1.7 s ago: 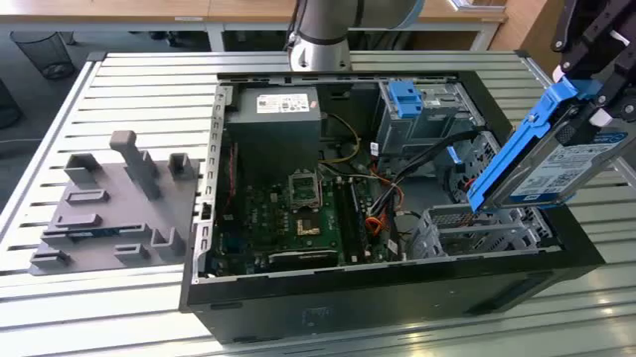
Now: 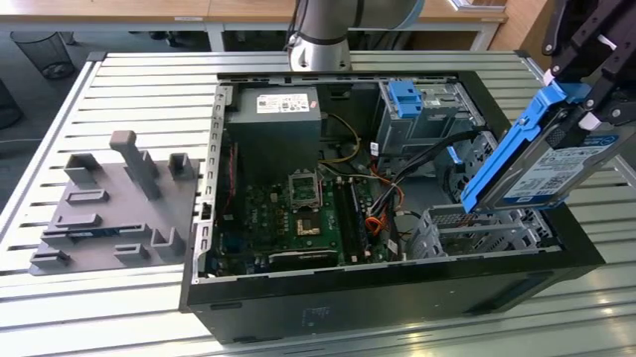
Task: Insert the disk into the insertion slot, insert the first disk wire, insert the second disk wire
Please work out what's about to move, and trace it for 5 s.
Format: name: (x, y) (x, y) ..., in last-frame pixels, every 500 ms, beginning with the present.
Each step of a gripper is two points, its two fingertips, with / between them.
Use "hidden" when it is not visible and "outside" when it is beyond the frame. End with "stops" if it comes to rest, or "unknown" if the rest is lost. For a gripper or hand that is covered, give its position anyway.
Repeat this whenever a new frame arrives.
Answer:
hard disk in blue caddy: (560, 153) (558, 154) (556, 156) (553, 157) (551, 158) (549, 159) (547, 160) (545, 161) (543, 162) (540, 162) (538, 163)
gripper: (540, 118)/(558, 140) (537, 120)/(555, 143) (534, 123)/(552, 145) (532, 125)/(549, 148) (531, 127)/(548, 149) (529, 129)/(546, 151) (528, 130)/(545, 152) (526, 131)/(542, 154) (522, 133)/(538, 155) (520, 134)/(536, 157) (517, 135)/(533, 157)

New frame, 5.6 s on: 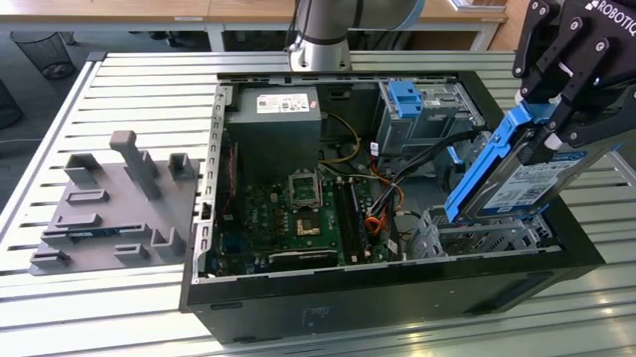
hard disk in blue caddy: (535, 164) (532, 164) (530, 165) (528, 166) (526, 166) (524, 167) (521, 167) (518, 169) (516, 171) stops
gripper: (514, 135)/(529, 157) (510, 135)/(525, 157) (507, 137)/(522, 159) (506, 139)/(520, 161) (502, 140)/(516, 161) (500, 140)/(514, 161) (498, 140)/(512, 162) (495, 141)/(508, 162) (493, 143)/(506, 164) stops

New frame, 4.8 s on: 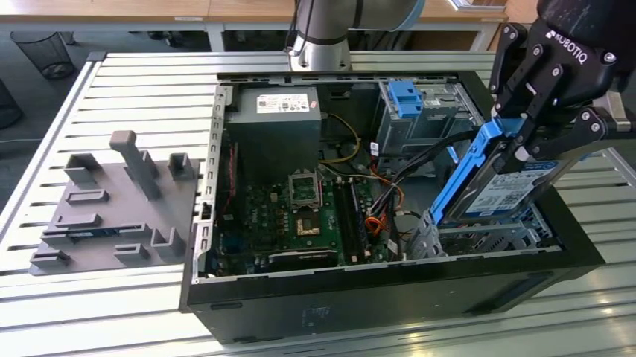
hard disk in blue caddy: (514, 174) (513, 175) (511, 177) (509, 179) (508, 180) (506, 182) (504, 184) (503, 186) (501, 188) stops
gripper: (492, 146)/(504, 167) (490, 148)/(503, 169) (489, 149)/(502, 170) (488, 151)/(500, 172) (487, 153)/(499, 174) (486, 155)/(497, 176) (484, 157)/(496, 178) (483, 159)/(494, 180) (482, 161)/(493, 182) stops

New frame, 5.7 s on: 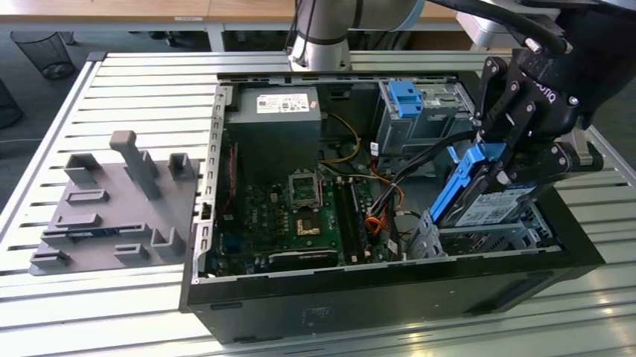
hard disk in blue caddy: (497, 193) (495, 196) (494, 197) (493, 199) (492, 200) (491, 201) (490, 202) (489, 203) (488, 204) (487, 206) (485, 208)
gripper: (478, 167)/(489, 188) (476, 169)/(487, 190) (475, 171)/(486, 192) (474, 173)/(485, 193) (474, 174)/(484, 194) (473, 175)/(483, 195) (472, 175)/(483, 196) (471, 177)/(482, 197) (471, 179)/(481, 199) (469, 180)/(479, 200) (468, 183)/(477, 203)

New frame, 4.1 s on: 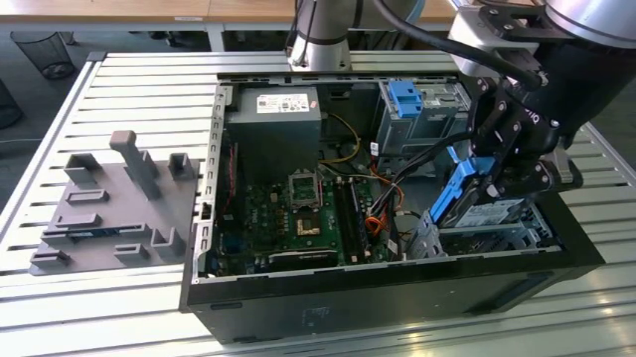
hard disk in blue caddy: (488, 204) (486, 207) (484, 209) (483, 211) (481, 212) (480, 214) (478, 216) (477, 217) stops
gripper: (470, 179)/(480, 199) (469, 181)/(479, 201) (468, 183)/(477, 203) (466, 185)/(476, 205) (465, 187)/(474, 207) (464, 189)/(473, 209) (462, 192)/(471, 211) (461, 193)/(470, 213) (460, 195)/(469, 215) stops

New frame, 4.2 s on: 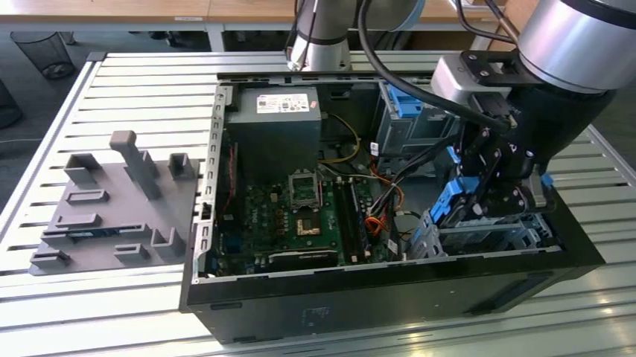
hard disk in blue caddy: (475, 219) (474, 220) (473, 222) (472, 223) (471, 224) (465, 233) (460, 240) stops
gripper: (459, 196)/(468, 216) (458, 197)/(467, 217) (458, 199)/(466, 218) (457, 200)/(465, 219) (456, 201)/(465, 220) (455, 199)/(466, 224) (455, 202)/(464, 222) (457, 209)/(460, 217) stops

